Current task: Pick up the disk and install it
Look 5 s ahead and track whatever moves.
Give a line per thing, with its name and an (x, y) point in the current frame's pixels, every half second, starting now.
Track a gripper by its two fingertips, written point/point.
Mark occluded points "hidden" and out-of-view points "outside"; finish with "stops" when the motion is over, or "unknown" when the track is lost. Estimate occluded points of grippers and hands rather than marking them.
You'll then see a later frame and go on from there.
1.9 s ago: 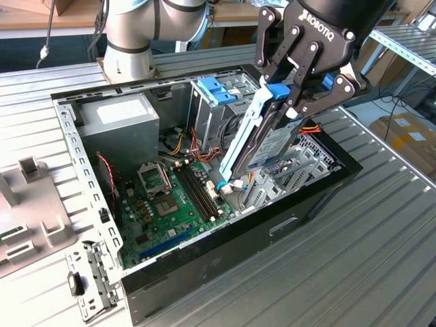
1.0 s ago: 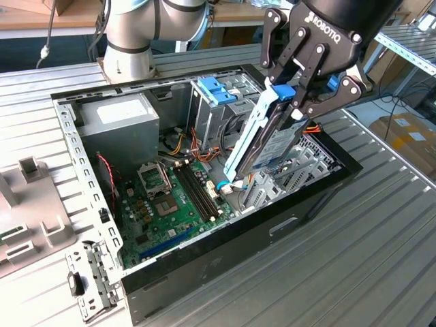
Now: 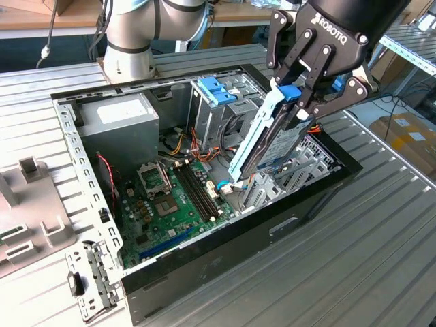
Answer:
hard disk in blue caddy: (286, 129) (289, 129) (292, 128) (296, 128) (299, 127) (303, 127) (308, 126) (311, 126) (314, 126) (316, 125) (319, 125)
gripper: (275, 110)/(288, 126) (277, 110)/(291, 125) (281, 109)/(294, 125) (285, 109)/(298, 124) (289, 108)/(302, 123) (293, 108)/(306, 122) (296, 107)/(310, 122) (300, 107)/(313, 122) (302, 107)/(316, 121) (305, 107)/(319, 121) (308, 107)/(321, 121)

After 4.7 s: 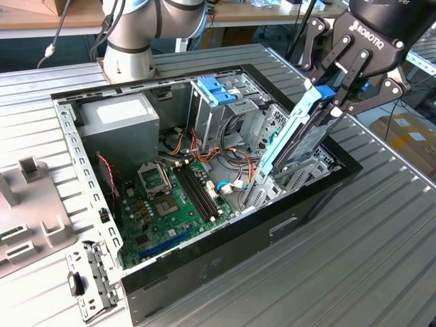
hard disk in blue caddy: (317, 125) (320, 125) (324, 124) (328, 124) (333, 121) (338, 117) (343, 114) (347, 113) (350, 113) (354, 113) (356, 114)
gripper: (306, 107)/(320, 121) (309, 107)/(323, 121) (313, 106)/(327, 120) (317, 105)/(331, 119) (323, 103)/(336, 117) (328, 99)/(342, 112) (333, 95)/(346, 108) (340, 92)/(353, 105) (348, 93)/(361, 107) stops

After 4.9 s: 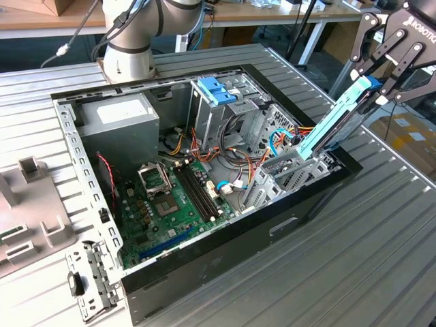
hard disk in blue caddy: (357, 114) (354, 115) (350, 117) (347, 118) (343, 120) (341, 121) (339, 121) (338, 121) (336, 121) (331, 122) (320, 125)
gripper: (349, 94)/(362, 107) (348, 95)/(361, 108) (347, 95)/(360, 109) (344, 97)/(357, 111) (337, 100)/(350, 114) (332, 102)/(345, 116) (331, 102)/(345, 116) (331, 101)/(344, 115) (329, 101)/(342, 114) (326, 102)/(339, 116) (313, 106)/(325, 119)

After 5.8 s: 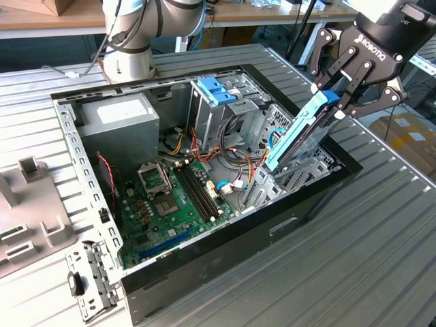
hard disk in blue caddy: (317, 127) (316, 129) (315, 130) (314, 130) (314, 129) (314, 131) (315, 131) (314, 134) (313, 136) stops
gripper: (311, 109)/(323, 122) (309, 111)/(322, 124) (308, 112)/(320, 126) (309, 111)/(321, 124) (308, 111)/(320, 124) (309, 113)/(321, 126) (310, 115)/(323, 128) (309, 117)/(321, 130) (307, 119)/(320, 132) stops

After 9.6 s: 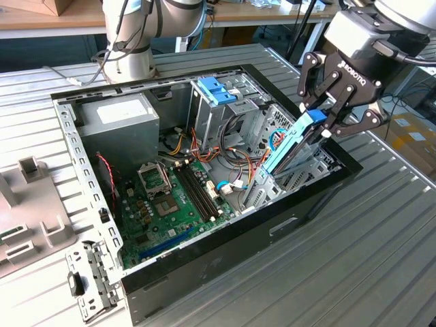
hard disk in blue caddy: (308, 143) (307, 144) (306, 145) (306, 146) (298, 155) (290, 164) (281, 173) (277, 178) stops
gripper: (303, 127)/(315, 140) (302, 128)/(314, 141) (302, 129)/(313, 142) (301, 130)/(313, 143) (301, 130)/(313, 143) (299, 126)/(316, 145) (299, 127)/(316, 145) (305, 136)/(309, 139) (309, 138)/(309, 138) (313, 137)/(314, 137) (319, 134)/(319, 135)

